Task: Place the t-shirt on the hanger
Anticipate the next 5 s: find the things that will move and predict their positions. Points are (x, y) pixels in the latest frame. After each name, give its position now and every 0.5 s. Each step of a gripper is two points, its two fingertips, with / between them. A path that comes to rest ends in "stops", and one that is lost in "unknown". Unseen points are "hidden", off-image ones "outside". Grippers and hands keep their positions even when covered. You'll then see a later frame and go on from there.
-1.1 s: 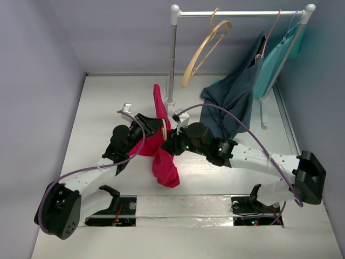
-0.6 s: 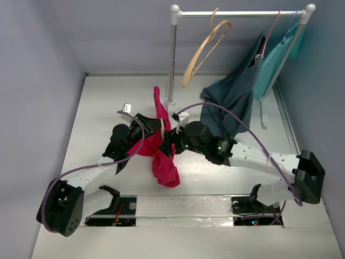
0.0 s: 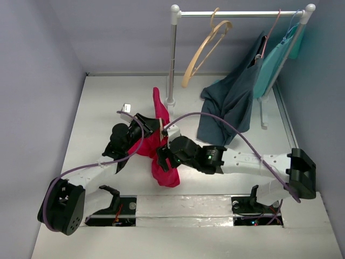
red t-shirt: (158, 144) (158, 144) (157, 145) (162, 147) (169, 151) (186, 161) (199, 152) (203, 141) (212, 119) (230, 93) (229, 92)
beige wooden hanger: (161, 133) (160, 134) (159, 135) (168, 136) (178, 138) (191, 139) (210, 124) (220, 105) (235, 77) (253, 44) (252, 44)
robot's left gripper: (161, 121)/(162, 119) (161, 121)/(162, 120) (158, 121)/(160, 120) (153, 114)/(158, 110) (139, 98)/(148, 94) (137, 98)/(146, 94) (138, 102)/(147, 101) (138, 109)/(147, 110) (134, 117)/(145, 121) (135, 120)/(146, 124) (136, 122)/(147, 127)
robot's right gripper: (158, 161)/(169, 153) (157, 157)/(165, 151) (164, 151)/(165, 150) (174, 152)/(175, 152) (190, 156)/(191, 156) (204, 149)/(204, 148) (221, 139)/(222, 139) (220, 117)/(222, 117) (234, 87)/(235, 87) (250, 57)/(251, 57) (247, 52)/(249, 52)

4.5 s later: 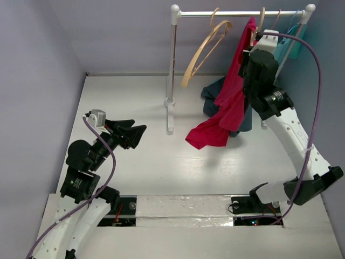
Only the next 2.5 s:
robot's left gripper: (135, 120)/(146, 124) (136, 122)/(147, 127) (137, 122)/(148, 126) (137, 122)/(148, 126) (135, 121)/(149, 126) (126, 112)/(144, 119)
robot's right gripper: (250, 58)/(251, 59) (248, 52)/(249, 52) (252, 53)/(254, 53) (241, 54)/(257, 58) (263, 65)/(282, 71) (256, 129)/(268, 122)

